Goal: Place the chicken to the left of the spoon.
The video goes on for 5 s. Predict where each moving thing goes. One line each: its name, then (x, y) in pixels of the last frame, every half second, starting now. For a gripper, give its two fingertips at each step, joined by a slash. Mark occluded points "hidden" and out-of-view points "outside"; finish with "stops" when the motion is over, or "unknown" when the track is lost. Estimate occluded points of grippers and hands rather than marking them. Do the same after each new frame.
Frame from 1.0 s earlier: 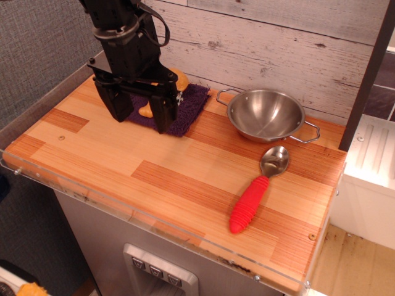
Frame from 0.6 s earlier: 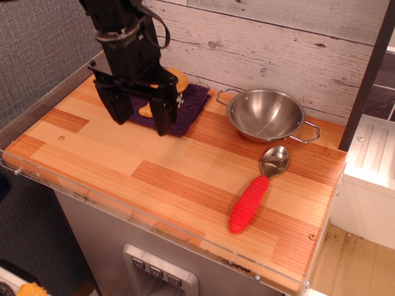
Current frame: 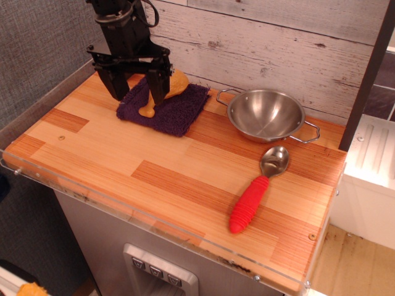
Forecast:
orange toy chicken drumstick: (166, 88) (167, 88) (173, 88) (170, 86) (173, 93) (198, 133) (222, 173) (225, 174) stops
purple cloth: (164, 105) (165, 105) (170, 104) (172, 108) stops
black robot gripper: (120, 100)/(159, 104) (125, 105)/(161, 111) (140, 114)/(169, 118) (140, 114)/(163, 119) (143, 125)/(165, 129) (167, 165)/(189, 171) (191, 205)/(212, 212) (183, 205)/(226, 216) (160, 157)/(213, 172) (143, 138)/(194, 151) (144, 126)/(194, 140)

